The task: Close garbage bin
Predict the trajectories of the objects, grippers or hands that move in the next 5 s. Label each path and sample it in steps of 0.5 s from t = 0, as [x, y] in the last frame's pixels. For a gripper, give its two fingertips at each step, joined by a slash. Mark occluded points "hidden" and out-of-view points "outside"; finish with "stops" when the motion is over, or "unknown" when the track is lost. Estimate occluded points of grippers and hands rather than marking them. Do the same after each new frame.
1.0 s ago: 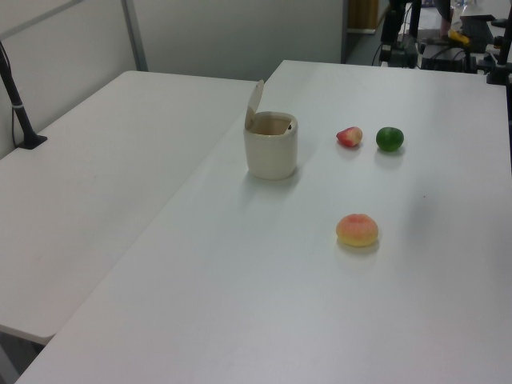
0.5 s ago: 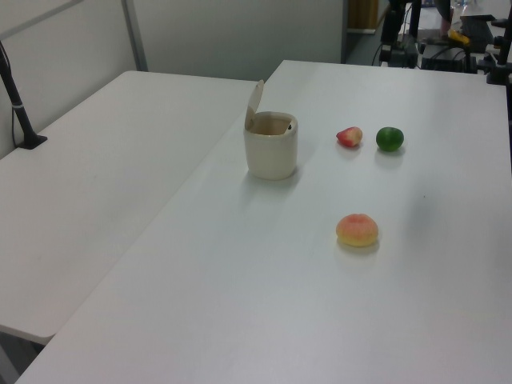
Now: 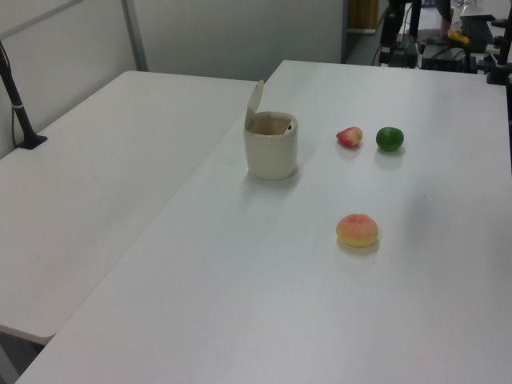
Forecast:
gripper: [388, 53]/[383, 63] [378, 58]/[377, 60] [376, 61]/[376, 61] [362, 54]/[362, 54] [336, 38]/[336, 38] [309, 34]/[309, 34] [275, 42]/[275, 42] [256, 60]/[256, 60] [251, 74]/[250, 74] [252, 80]/[252, 80] [261, 94]/[261, 94]

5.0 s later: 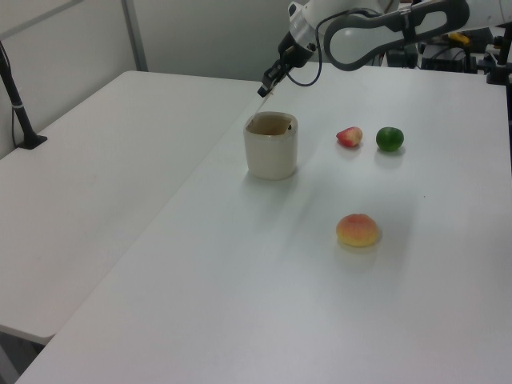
cream garbage bin lid: [259, 107] [263, 114] [268, 121] [270, 123] stops
gripper: [261, 94]/[261, 94] [274, 99]/[274, 99] [281, 114]/[281, 114] [284, 120]/[284, 121] [285, 122]/[285, 122] [285, 118]/[285, 118] [306, 98]/[306, 99] [352, 74]/[343, 83] [385, 61]/[371, 71] [394, 57]/[381, 68] [378, 56]/[369, 67]

